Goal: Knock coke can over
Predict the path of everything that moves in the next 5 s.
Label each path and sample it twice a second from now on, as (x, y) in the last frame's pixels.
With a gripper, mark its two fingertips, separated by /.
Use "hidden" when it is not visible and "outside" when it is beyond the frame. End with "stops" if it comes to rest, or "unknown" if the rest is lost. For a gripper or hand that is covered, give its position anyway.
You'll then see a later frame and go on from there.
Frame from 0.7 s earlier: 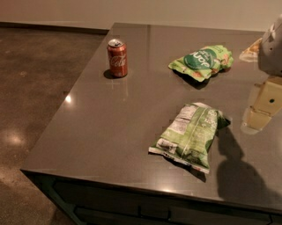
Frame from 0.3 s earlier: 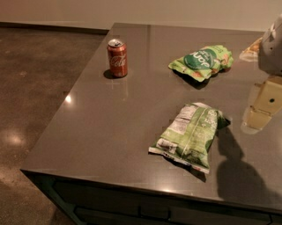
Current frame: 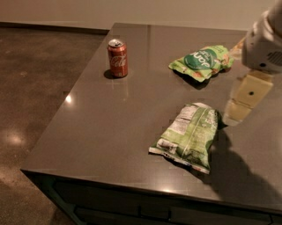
red coke can: (118, 58) (118, 58) (118, 58) (118, 58) (118, 58) (118, 58) (118, 58) (117, 58) (119, 54) (126, 47) (138, 54)
robot gripper: (229, 123)/(229, 55) (187, 105)/(198, 50) (154, 91)/(172, 46) (130, 81)/(150, 44) (117, 75)/(137, 43) (108, 71)/(128, 42) (101, 67)/(121, 41) (99, 63)/(113, 43) (106, 55)/(113, 40) (115, 47)/(120, 33) (127, 56)/(131, 42)

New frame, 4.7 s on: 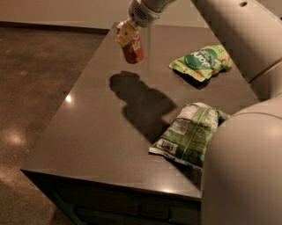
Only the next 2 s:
red coke can: (130, 43) (141, 59) (153, 75) (159, 86) (157, 87)
robot gripper: (119, 44)/(123, 29) (132, 62)/(135, 48) (145, 81)/(146, 66) (153, 95)/(154, 79) (152, 98)/(153, 80)

